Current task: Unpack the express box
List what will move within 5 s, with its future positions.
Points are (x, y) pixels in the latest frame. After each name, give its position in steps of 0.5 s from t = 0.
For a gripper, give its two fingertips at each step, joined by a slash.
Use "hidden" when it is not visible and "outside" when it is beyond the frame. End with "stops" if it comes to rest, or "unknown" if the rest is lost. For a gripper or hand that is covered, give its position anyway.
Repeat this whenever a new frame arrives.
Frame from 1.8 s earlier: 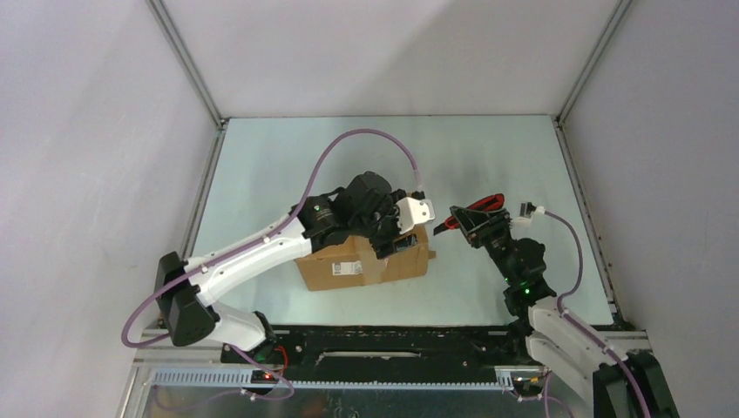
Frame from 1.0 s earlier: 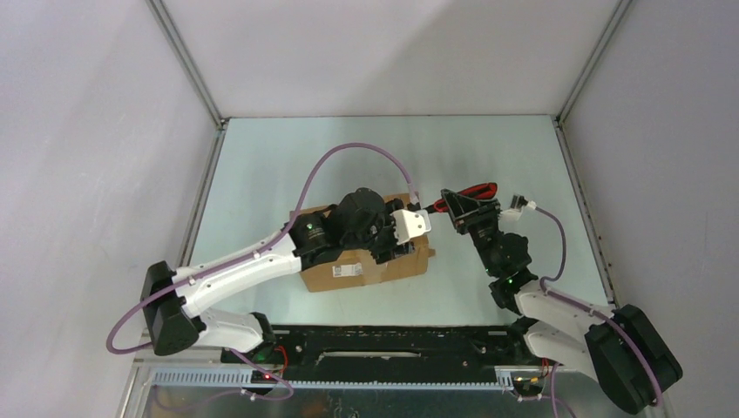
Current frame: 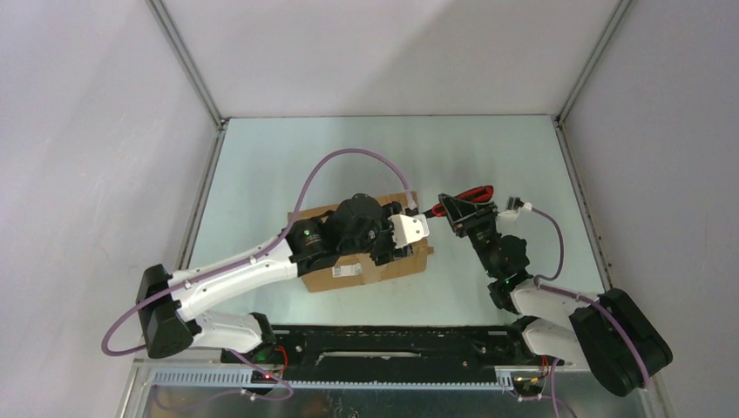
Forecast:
red and black utility knife: (461, 201) (463, 207) (465, 211) (465, 218) (469, 225) (471, 226) stops
robot's left gripper: (397, 222)/(404, 247) (396, 220)/(404, 245) (397, 218)/(406, 243) (394, 219)/(403, 243) (392, 223)/(400, 248) (390, 229)/(396, 254) (400, 244)/(403, 270) (403, 244)/(406, 270) stops
robot's right gripper: (441, 193)/(441, 195) (443, 201)/(443, 203) (443, 206)/(444, 209) (443, 218)/(444, 220) (447, 230)/(448, 231) (452, 227)/(453, 229) (457, 214)/(457, 216) (455, 215)/(454, 218) stops

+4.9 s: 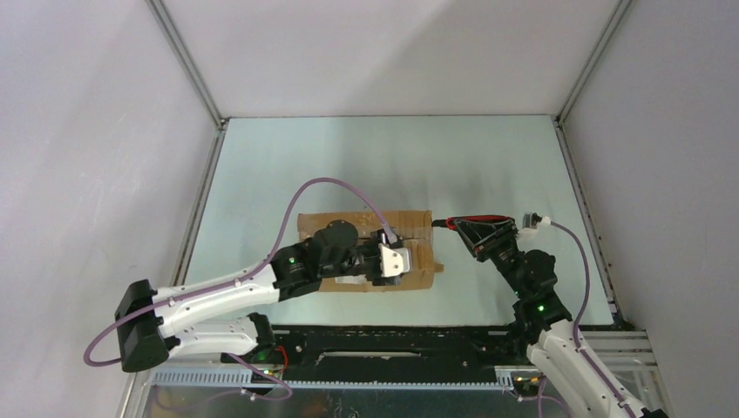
robot's left gripper: (406, 243)/(410, 269) (407, 243)/(410, 269) (407, 241)/(411, 267) (408, 241)/(411, 267) (408, 241)/(412, 267) (410, 242)/(413, 268) (409, 242)/(412, 265) (409, 245)/(411, 263) (408, 227)/(415, 263) (403, 217)/(412, 254) (406, 225)/(415, 260)

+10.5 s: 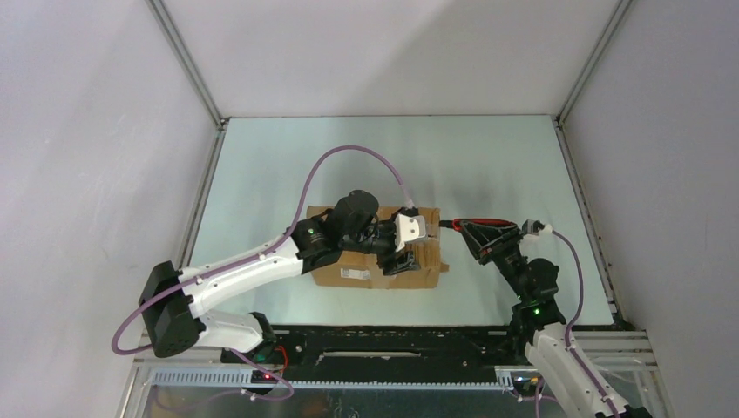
brown cardboard box: (373, 247) (372, 248) (372, 248) (373, 248) (375, 245) (372, 245) (373, 246) (366, 245) (359, 241) stops
red and black utility knife: (479, 224) (476, 226) (476, 226) (474, 227) (477, 229) (473, 230) (476, 233) (469, 231) (474, 237) stops
robot's left gripper: (417, 240)/(420, 266) (416, 240)/(419, 266) (419, 243)/(421, 269) (417, 240)/(419, 266) (417, 239)/(419, 266) (416, 239)/(417, 265) (412, 243)/(413, 269) (409, 241)/(411, 267) (398, 225)/(403, 250) (402, 226)/(406, 253) (394, 213)/(407, 245)
robot's right gripper: (461, 221)/(460, 224) (455, 223)/(454, 226) (455, 225)/(454, 227) (458, 224)/(457, 226) (456, 229)/(455, 232) (454, 231)/(454, 233) (453, 236)/(453, 238) (444, 233)/(444, 234) (452, 246)/(453, 248) stops

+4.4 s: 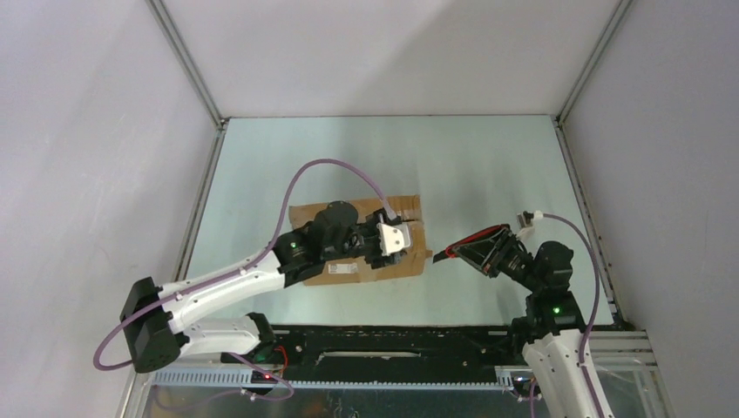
red and black utility knife: (473, 240) (471, 241) (468, 231) (460, 219) (459, 214) (458, 204) (454, 192) (454, 189) (434, 231) (424, 249) (429, 196)
robot's left gripper: (401, 225)/(406, 251) (398, 216)/(407, 247) (394, 215)/(409, 247) (413, 228)/(419, 250) (425, 235)/(425, 235) (427, 232)/(427, 232) (428, 220)/(428, 220) (424, 220)/(428, 224) (295, 172)/(322, 164) (299, 197)/(311, 189) (326, 231)/(331, 228)
robot's right gripper: (454, 247)/(455, 249) (455, 244)/(457, 246) (447, 244)/(449, 245) (434, 230)/(435, 228) (428, 223)/(430, 221) (430, 207)/(434, 199) (426, 197)/(428, 195) (425, 194)/(426, 192) (413, 243)/(415, 242) (406, 257)/(410, 258) (412, 195)/(415, 198)

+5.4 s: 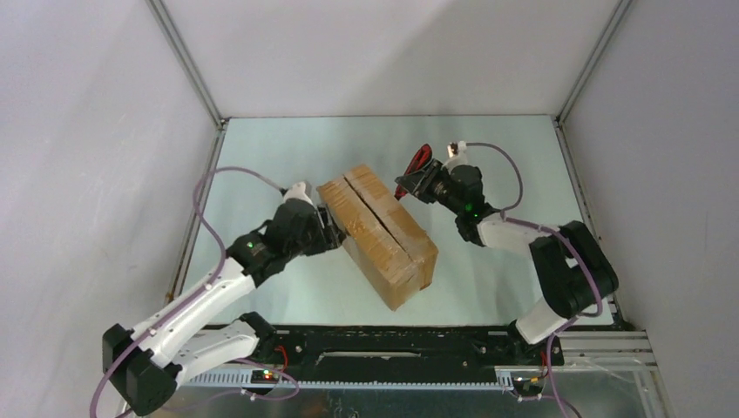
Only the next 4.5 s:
brown cardboard box: (379, 237) (384, 240) (390, 244) (394, 246) (394, 246) (394, 246) (392, 239) (390, 230) stops
red and black utility knife: (415, 169) (432, 208) (450, 248) (453, 275) (432, 283) (410, 290) (421, 275) (443, 252) (462, 235) (470, 238)
robot's left gripper: (323, 239)/(343, 234) (294, 175)/(315, 165) (313, 182)/(331, 172) (352, 144)/(372, 136) (376, 161)/(392, 155) (385, 157)/(399, 151) (387, 181)/(394, 177) (353, 183)/(358, 180) (306, 226)/(324, 215) (293, 190)/(328, 198)
robot's right gripper: (399, 176)/(402, 178) (448, 211)/(452, 213) (440, 269)/(444, 271) (432, 307)/(436, 308) (419, 315)/(422, 311) (390, 305)/(396, 301) (411, 279)/(417, 276) (428, 257)/(434, 255) (449, 237)/(454, 236) (454, 244)/(459, 245)

